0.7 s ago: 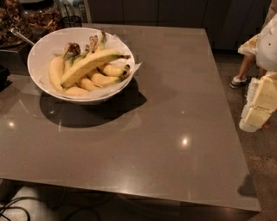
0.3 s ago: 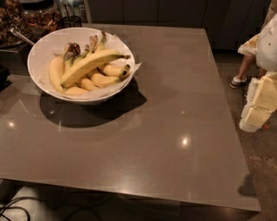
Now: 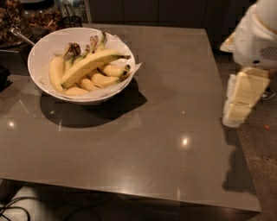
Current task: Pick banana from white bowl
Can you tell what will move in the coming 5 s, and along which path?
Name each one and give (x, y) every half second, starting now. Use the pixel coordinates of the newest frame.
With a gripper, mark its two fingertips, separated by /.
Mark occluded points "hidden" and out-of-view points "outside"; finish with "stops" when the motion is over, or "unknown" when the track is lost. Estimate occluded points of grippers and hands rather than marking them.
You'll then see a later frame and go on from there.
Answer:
white robot gripper: (231, 125)/(233, 98) (195, 116)/(194, 91) (178, 110)/(176, 85) (164, 100)/(163, 76) (133, 86)/(132, 63) (110, 77)/(109, 54) (103, 76)/(102, 54) (99, 73)/(98, 52) (97, 70)/(97, 52) (96, 68)/(96, 53) (95, 70)/(95, 55)

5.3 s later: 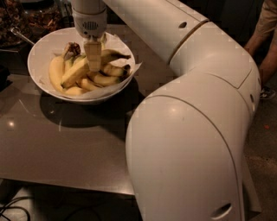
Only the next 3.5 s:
yellow banana: (91, 63) (91, 63) (92, 64) (91, 65) (89, 66) (90, 66) (90, 66) (97, 77)
white robot gripper: (95, 71)/(94, 56) (95, 69)/(95, 56) (96, 69)/(96, 56) (96, 69)/(96, 56) (94, 72)/(94, 57) (97, 71)/(97, 57) (97, 72)/(98, 57) (105, 86)/(107, 69)

